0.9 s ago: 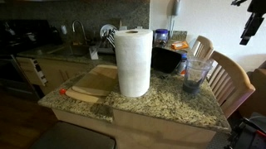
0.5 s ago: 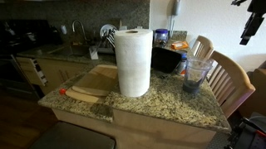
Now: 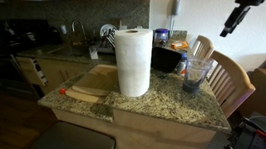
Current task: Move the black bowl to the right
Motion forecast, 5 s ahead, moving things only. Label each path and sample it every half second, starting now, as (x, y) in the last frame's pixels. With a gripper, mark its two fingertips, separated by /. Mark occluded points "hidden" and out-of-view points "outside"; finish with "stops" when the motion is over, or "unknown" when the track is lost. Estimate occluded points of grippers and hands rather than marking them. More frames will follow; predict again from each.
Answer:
gripper: (228, 33)/(223, 36) (195, 30)/(183, 31) (192, 35)/(179, 39) (188, 39)/(175, 43) (182, 38)/(168, 39) (181, 42)/(168, 45) (179, 44)/(167, 47) (169, 46)/(157, 50) (173, 49)/(161, 53) (174, 51)/(163, 55) (171, 51)/(167, 52)

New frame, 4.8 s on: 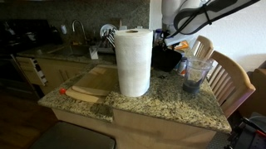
black bowl: (166, 58) (161, 57) (159, 56) (158, 47) (166, 32) (176, 32) (177, 40) (174, 46) (178, 49) (182, 53) (182, 53)
gripper: (172, 51)/(165, 53) (169, 51)/(168, 51) (168, 50)/(167, 51) (164, 40)/(163, 40) (176, 24)/(175, 23) (191, 25)/(190, 25) (186, 41)/(185, 40) (181, 45)/(181, 44) (182, 48)/(181, 46) (184, 50)/(179, 43) (185, 30)/(176, 21)

